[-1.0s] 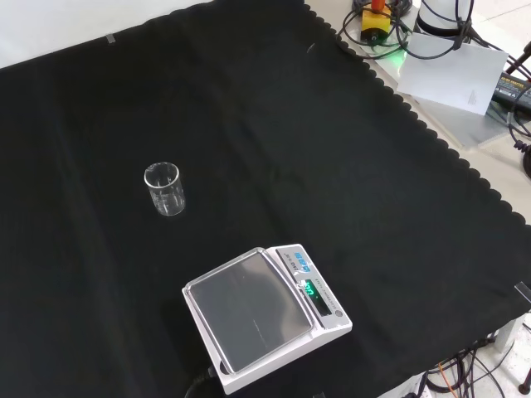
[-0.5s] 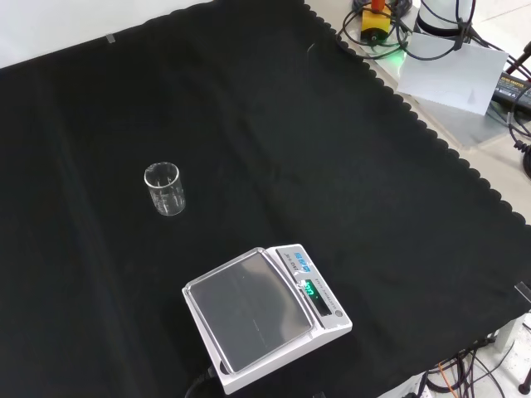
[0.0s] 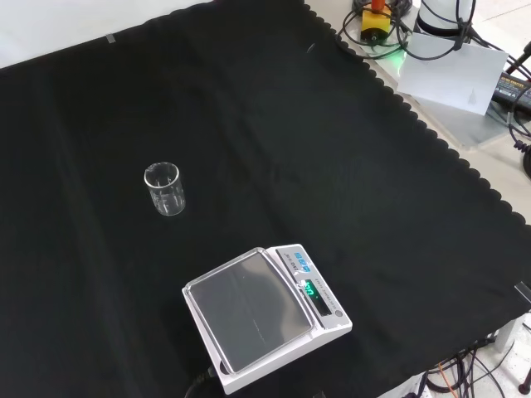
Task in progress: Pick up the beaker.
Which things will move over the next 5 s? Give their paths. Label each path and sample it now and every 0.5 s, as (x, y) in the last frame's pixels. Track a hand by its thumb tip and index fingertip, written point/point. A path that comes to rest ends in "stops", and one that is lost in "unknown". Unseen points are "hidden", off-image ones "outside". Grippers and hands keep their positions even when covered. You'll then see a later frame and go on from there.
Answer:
white robot hand: outside outside (278, 17)/(191, 0) (263, 41)/(174, 21) (238, 80)/(146, 56) (219, 117)/(127, 95) (207, 144)/(116, 128) (201, 162)/(113, 150) (197, 174)/(113, 165) (193, 185)/(112, 177) (188, 195)/(110, 189)

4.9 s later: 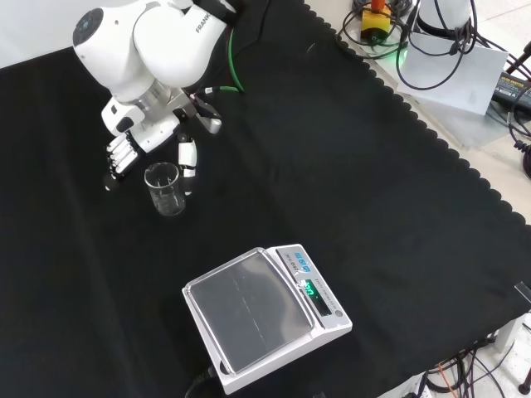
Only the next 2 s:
white robot hand: (187, 193)/(108, 187) (192, 202)/(116, 198) (192, 204)/(123, 207) (194, 197)/(145, 194) (186, 193)/(142, 192)

